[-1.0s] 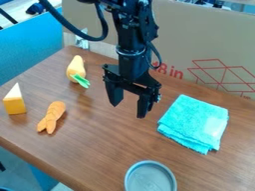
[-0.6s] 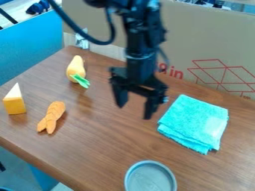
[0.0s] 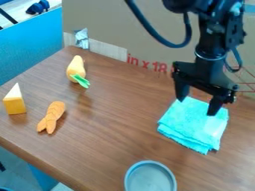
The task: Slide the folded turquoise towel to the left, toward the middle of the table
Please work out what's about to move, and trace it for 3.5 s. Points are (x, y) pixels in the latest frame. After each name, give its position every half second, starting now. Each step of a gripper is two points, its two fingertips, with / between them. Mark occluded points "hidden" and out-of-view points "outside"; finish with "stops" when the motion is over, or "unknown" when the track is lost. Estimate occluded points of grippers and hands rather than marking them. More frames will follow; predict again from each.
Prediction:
folded turquoise towel: (194, 124) (194, 124) (194, 124) (186, 124) (173, 124) (134, 117) stops
black robot gripper: (181, 100)/(211, 115) (174, 108)/(201, 122) (170, 116)/(195, 129) (165, 120)/(190, 133) (152, 124)/(177, 137) (112, 113)/(137, 125) (105, 108)/(130, 118) (109, 84)/(137, 93)

